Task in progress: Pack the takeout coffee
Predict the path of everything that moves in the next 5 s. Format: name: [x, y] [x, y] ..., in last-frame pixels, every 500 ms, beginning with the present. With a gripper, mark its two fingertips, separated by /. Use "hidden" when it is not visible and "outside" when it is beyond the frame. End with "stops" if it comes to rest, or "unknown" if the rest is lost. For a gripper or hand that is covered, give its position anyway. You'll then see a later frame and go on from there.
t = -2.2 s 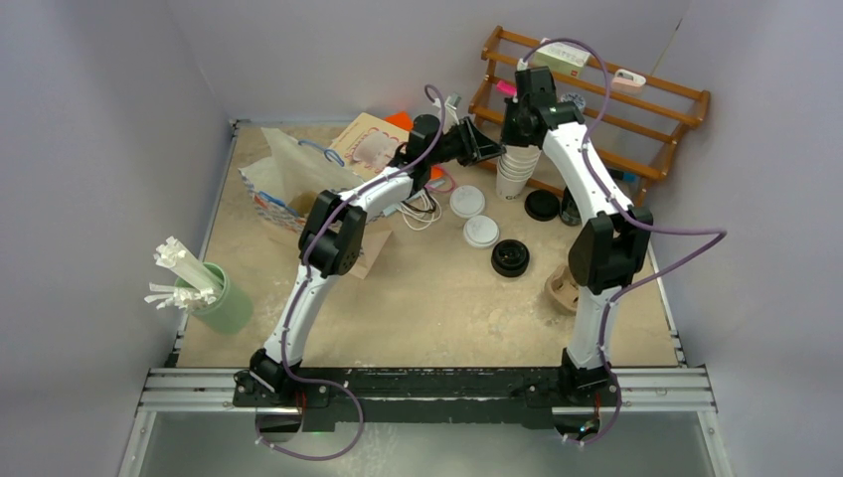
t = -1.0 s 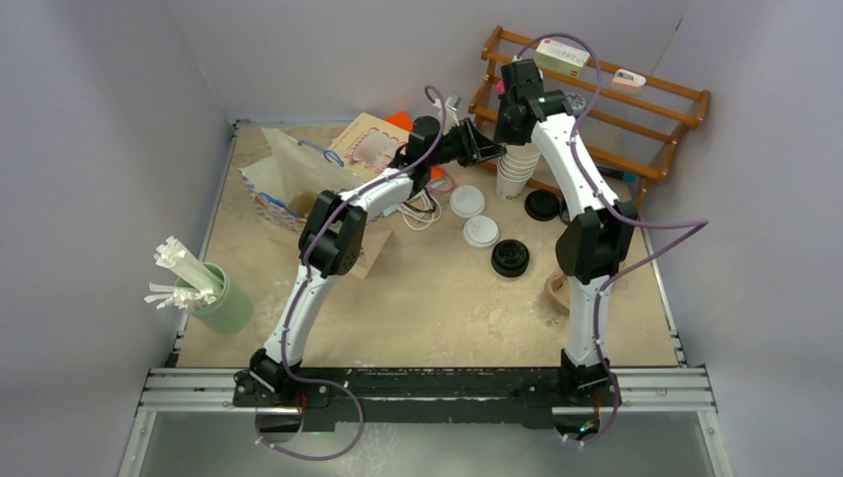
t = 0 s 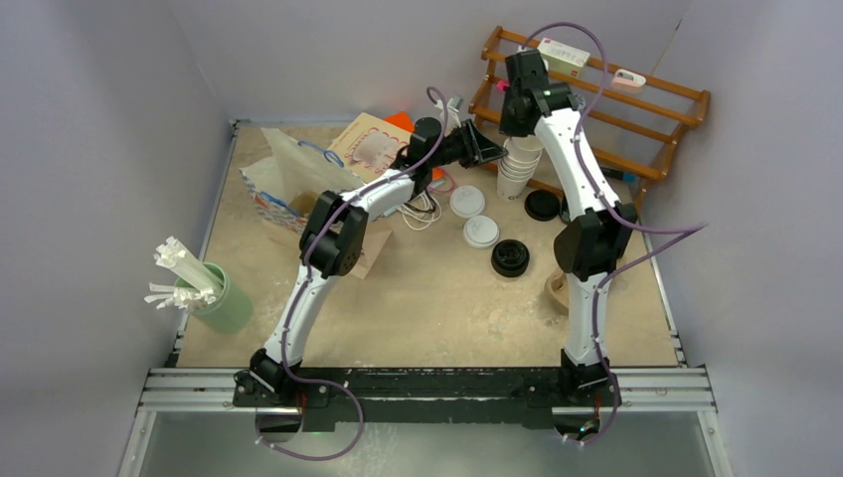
white paper cup: [522, 150] [504, 179] [487, 207] [471, 232] [461, 241] [450, 250] stops
checkered paper bag: [308, 188] [310, 191] [312, 193] [313, 194] [311, 191] [309, 187] [308, 186] [302, 176] [297, 166] stops
robot's left gripper: [503, 155]/[507, 153] [502, 155]/[508, 152] [502, 131]/[510, 129] [430, 124]/[445, 131] [352, 218]/[385, 227] [335, 262]/[370, 263] [344, 276]/[375, 274] [336, 264]/[367, 259] [330, 240]/[360, 236] [345, 240]/[377, 240] [358, 238]/[388, 242]
robot's right gripper: [509, 132]/[509, 132] [543, 111]/[543, 111] [530, 198]/[530, 198] [456, 220]/[456, 220] [432, 246]/[432, 246] [418, 248]/[442, 239] [429, 225]/[460, 216] [466, 203]/[497, 201] [474, 213]/[510, 216] [467, 227]/[502, 230] [467, 222]/[500, 227]

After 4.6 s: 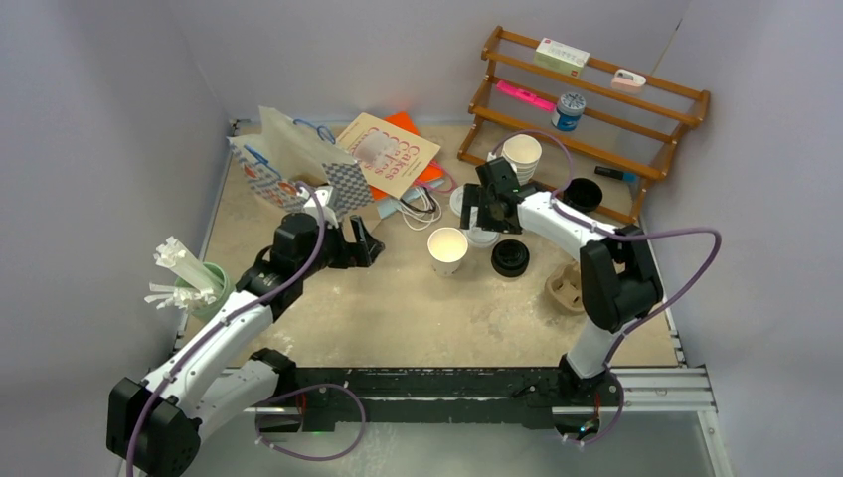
white plastic lid: [481, 231] [481, 231] [481, 231] [481, 231] [482, 230] [477, 217] [479, 212] [481, 210] [458, 238] [452, 242] [448, 245]
robot's left gripper: [351, 244]/[382, 245] [359, 239]/[388, 243] [358, 237]/[388, 242] [359, 237]/[388, 242] [359, 238]/[389, 243] [369, 235]/[395, 240] [426, 206]/[435, 209] [435, 190]/[443, 192] [403, 209]/[414, 212] [398, 224]/[410, 227] [398, 227]/[410, 230]
robot's right gripper: [466, 226]/[501, 230] [470, 223]/[501, 227] [469, 222]/[500, 227] [468, 225]/[498, 230] [473, 224]/[501, 229] [467, 206]/[496, 210] [467, 200]/[495, 206] [473, 197]/[500, 203] [447, 228]/[475, 227] [438, 239]/[465, 233] [433, 242]/[463, 235]

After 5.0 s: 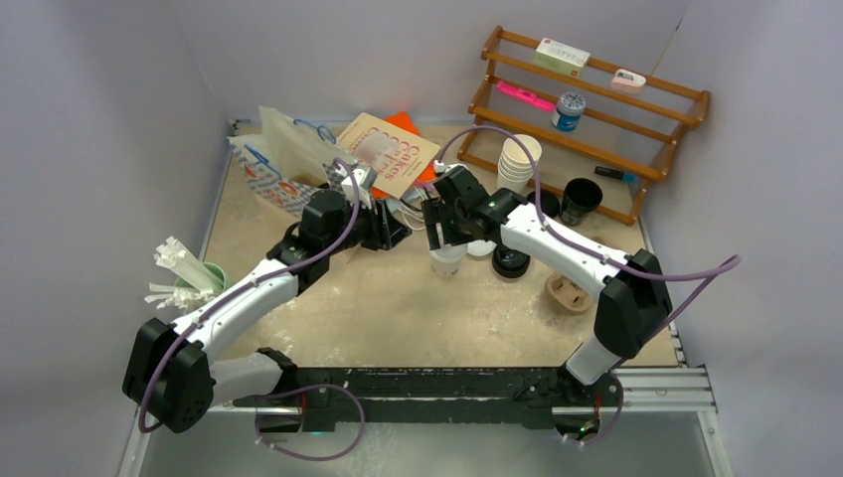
robot's left gripper: [398, 227]/[410, 230] [398, 229]/[410, 232] [400, 231]/[411, 233] [408, 241]/[417, 242] [416, 243]/[423, 244] [421, 245]/[427, 245] [422, 247]/[428, 247] [422, 248]/[429, 248] [424, 241]/[431, 241] stops

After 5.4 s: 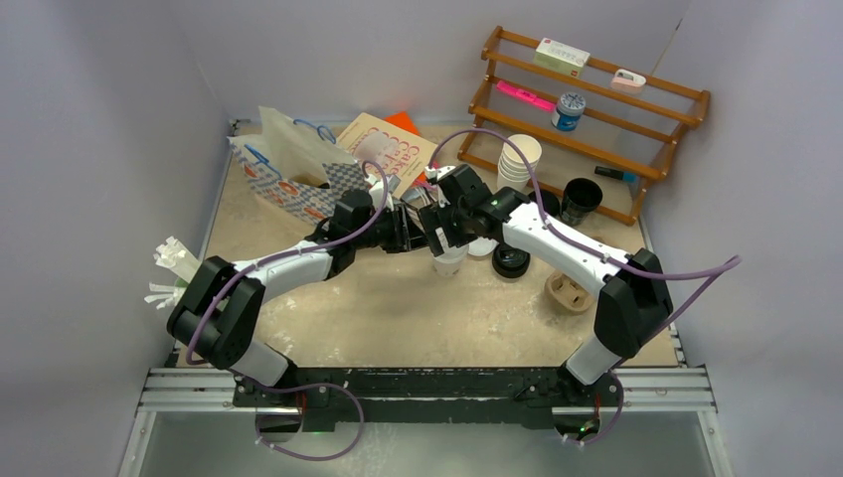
robot's right gripper: [433, 248]/[464, 234] [435, 248]/[463, 235] [436, 249]/[463, 237] [432, 251]/[465, 237] [435, 240]/[463, 231] [457, 234]/[476, 233] [455, 229]/[469, 229] [461, 235]/[469, 235] [464, 248]/[479, 248] [452, 239]/[487, 230] [440, 243]/[473, 227]

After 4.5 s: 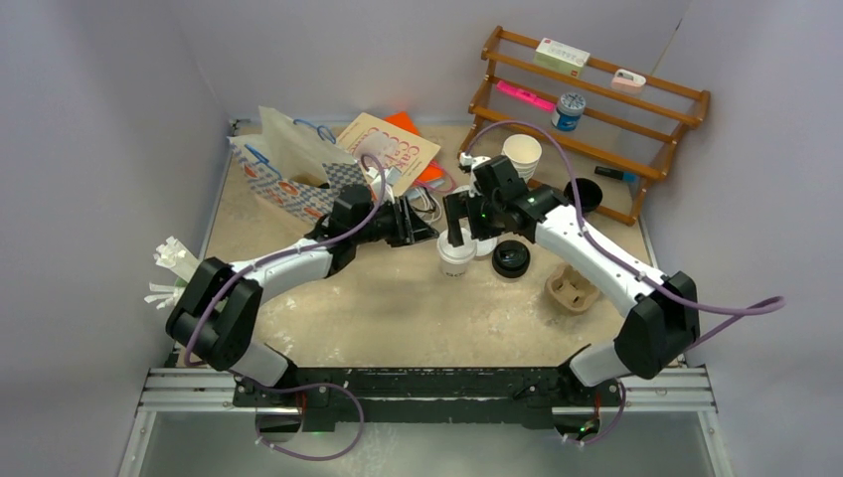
robot's left gripper: [431, 234]/[437, 233] [431, 244]/[436, 243] [433, 246]/[437, 245] [433, 246]/[438, 244] [434, 247]/[438, 246] [434, 247]/[437, 246] [432, 259]/[435, 259] [431, 261]/[434, 260] [431, 256]/[434, 256] [432, 254]/[436, 253] [432, 251]/[439, 249]
robot's right gripper: [450, 239]/[485, 229] [440, 243]/[473, 228] [440, 244]/[471, 228] [441, 248]/[470, 233] [441, 249]/[469, 234] [441, 250]/[469, 234] [442, 250]/[470, 235] [440, 249]/[469, 236] [438, 249]/[475, 240] [444, 231]/[477, 226] [458, 222]/[470, 221]

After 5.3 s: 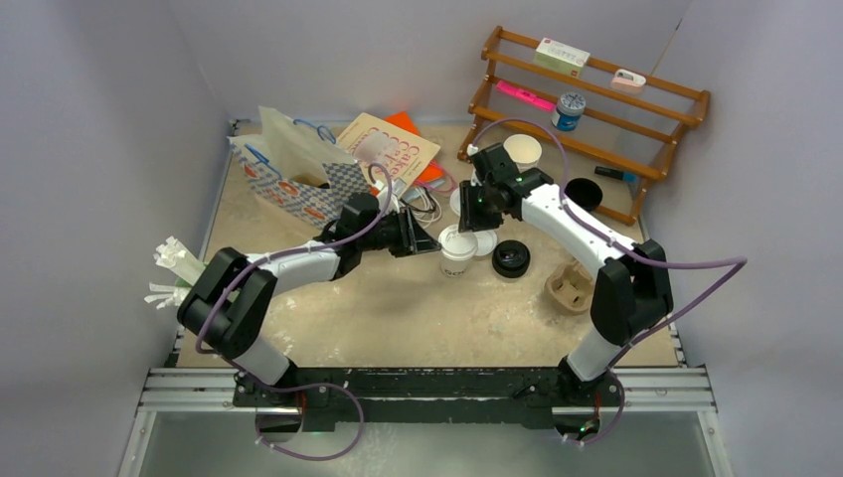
robot's left gripper: [436, 247]/[440, 246] [437, 239]/[441, 238] [441, 223]/[445, 222] [433, 224]/[438, 223] [428, 242]/[434, 240] [431, 243]/[437, 240] [432, 243]/[437, 241] [432, 244]/[437, 242] [431, 248]/[436, 246] [431, 248]/[436, 246] [433, 240]/[439, 237]
robot's right gripper: [460, 229]/[471, 229] [466, 236]/[476, 235] [461, 246]/[479, 246] [451, 231]/[485, 223] [435, 238]/[465, 221] [438, 237]/[469, 220] [442, 241]/[469, 225] stops

